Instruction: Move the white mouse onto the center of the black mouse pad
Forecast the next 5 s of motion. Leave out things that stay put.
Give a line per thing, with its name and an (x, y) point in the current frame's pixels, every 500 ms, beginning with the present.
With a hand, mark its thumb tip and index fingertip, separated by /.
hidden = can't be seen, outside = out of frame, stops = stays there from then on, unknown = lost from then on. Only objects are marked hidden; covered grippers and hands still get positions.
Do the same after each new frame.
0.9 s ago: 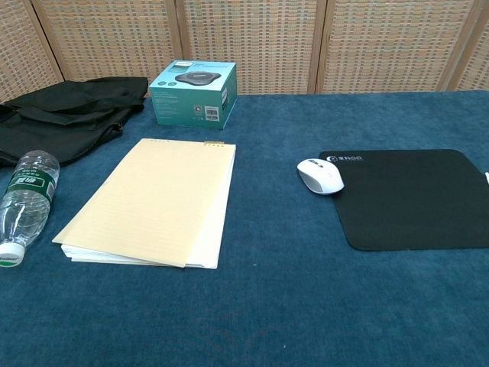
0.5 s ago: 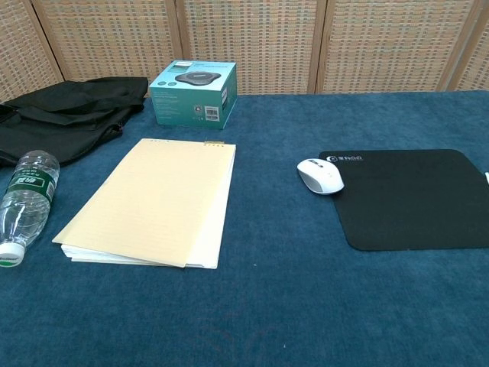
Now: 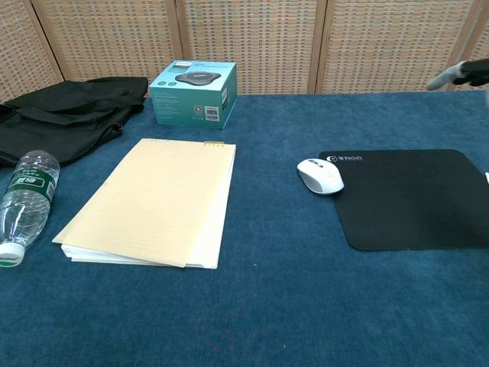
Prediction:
white computer mouse: (320, 176) (320, 176) (320, 176) (325, 186) (333, 212) (330, 229) (330, 229) (330, 229) (332, 229) (335, 229) (364, 174)
silver robot hand: (487, 98)/(428, 88) (372, 117)/(337, 123) (337, 141)/(308, 147) (335, 148)/(311, 164) (362, 167)/(336, 186) (372, 176)/(335, 164) (394, 210)/(316, 172) (379, 229)/(296, 210) (362, 236)/(303, 232) (359, 237)/(307, 241) (389, 177)/(335, 187)

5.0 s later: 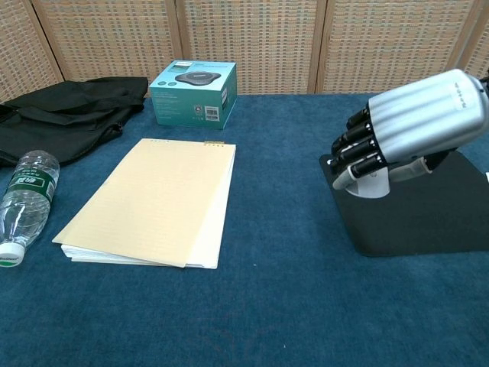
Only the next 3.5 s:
white computer mouse: (364, 174) (393, 171) (402, 195) (409, 193) (413, 193) stops
silver robot hand: (389, 177)/(335, 187) (418, 173)/(368, 184) (425, 196)/(375, 207) (436, 188)/(385, 197) (464, 159)/(393, 152) (487, 109)/(414, 94) outside outside

